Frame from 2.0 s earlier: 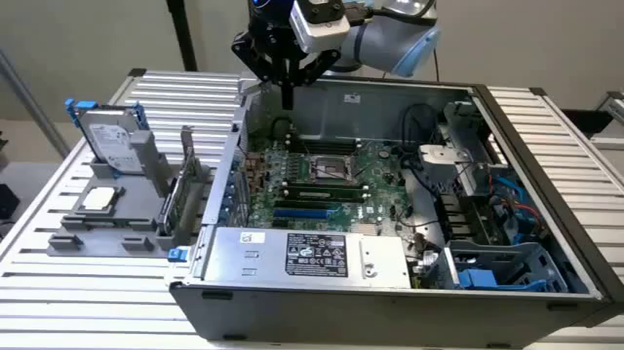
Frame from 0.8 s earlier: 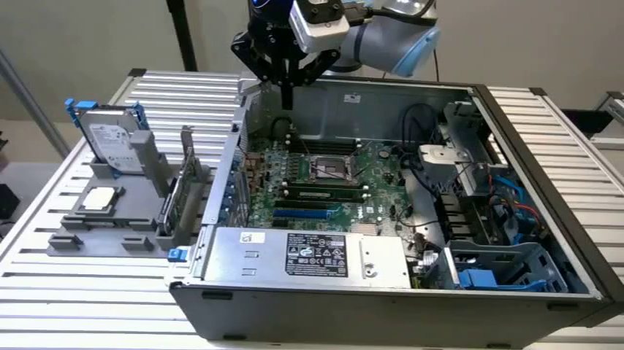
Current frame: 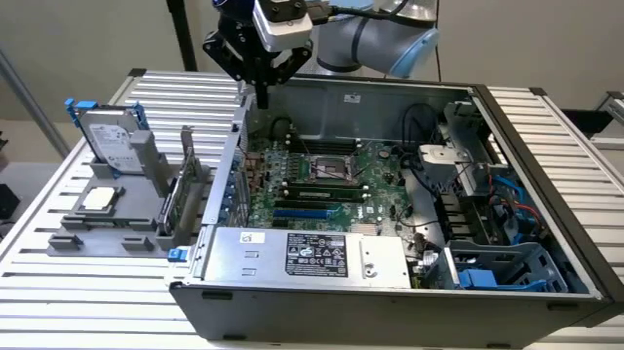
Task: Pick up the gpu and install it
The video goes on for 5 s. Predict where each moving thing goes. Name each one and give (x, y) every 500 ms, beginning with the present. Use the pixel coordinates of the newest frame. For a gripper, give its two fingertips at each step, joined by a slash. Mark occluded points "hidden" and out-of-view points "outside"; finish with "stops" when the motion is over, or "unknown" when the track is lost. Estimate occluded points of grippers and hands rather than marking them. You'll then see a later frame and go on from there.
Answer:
gripper: (265, 106)/(265, 106) (247, 105)/(247, 105) (230, 105)/(230, 105) (213, 106)/(213, 106) (196, 109)/(196, 109) (182, 114)/(182, 114) (174, 118)/(174, 118) (166, 124)/(166, 124) (158, 129)/(158, 129) stops

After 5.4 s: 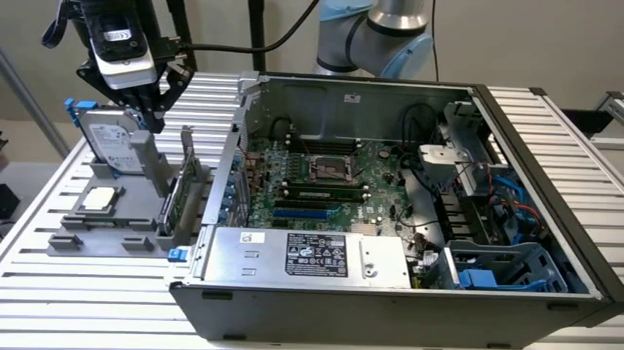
gripper: (157, 129)/(157, 129) (187, 125)/(122, 119) (187, 125)/(122, 119) (188, 130)/(124, 124) (189, 135)/(126, 129) (190, 140)/(129, 134) (192, 145)/(131, 139) (193, 150)/(133, 144) (194, 155)/(135, 149) (196, 159)/(137, 154) (197, 164)/(139, 158)

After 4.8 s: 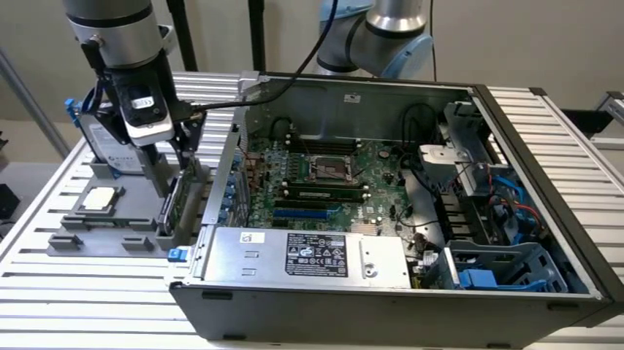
gripper: (196, 162)/(139, 156) (198, 167)/(141, 161) (199, 171)/(143, 165) (200, 175)/(144, 170) (200, 179)/(145, 174) (199, 183)/(145, 178) (199, 187)/(146, 181) stops

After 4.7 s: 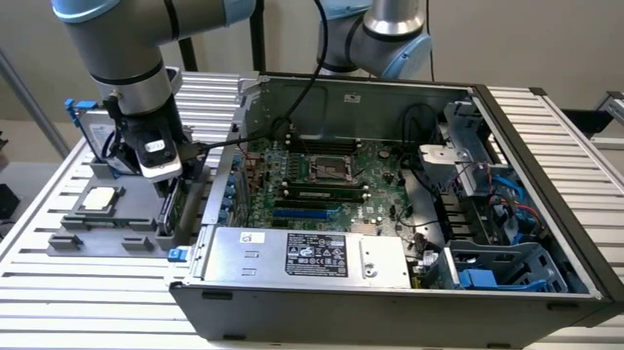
gripper: (201, 188)/(148, 183) (196, 188)/(154, 184) (176, 190)/(176, 190) (176, 190)/(176, 190) (176, 190)/(176, 190) (174, 190)/(174, 190) (173, 190)/(173, 190) stops

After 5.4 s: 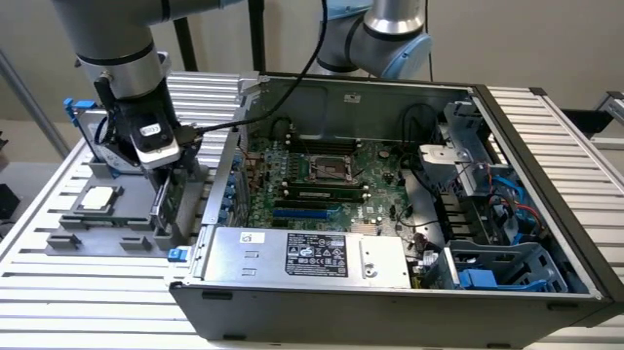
graphics card: (172, 185) (168, 176) (166, 166) (166, 157) (166, 147) (166, 137) (171, 126) (184, 113) (197, 104) (214, 103) (233, 106)
gripper: (169, 181)/(169, 181) (166, 171)/(166, 171) (162, 161)/(162, 161) (158, 149)/(158, 149) (157, 137)/(157, 137) (160, 125)/(160, 125) (169, 112)/(169, 112) (182, 99)/(182, 99) (196, 86)/(196, 86) (214, 84)/(214, 84) (234, 86)/(234, 86)

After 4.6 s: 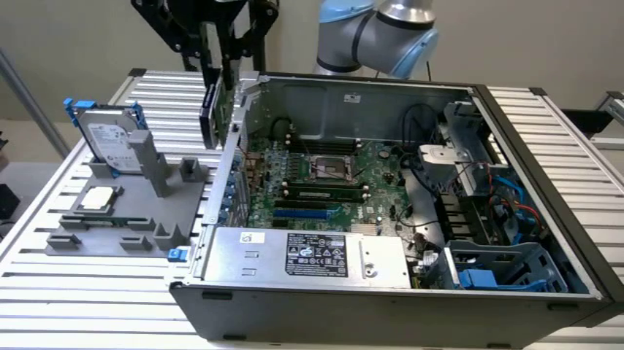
graphics card: (217, 103) (236, 107) (257, 111) (279, 118) (300, 125) (320, 131) (325, 137) (330, 142) (331, 145) stops
gripper: (218, 84)/(218, 84) (238, 86)/(238, 86) (259, 93)/(259, 93) (278, 101)/(278, 101) (298, 108)/(298, 108) (316, 115)/(316, 115) (325, 121)/(325, 121) (331, 127)/(331, 127) (331, 133)/(331, 133) stops

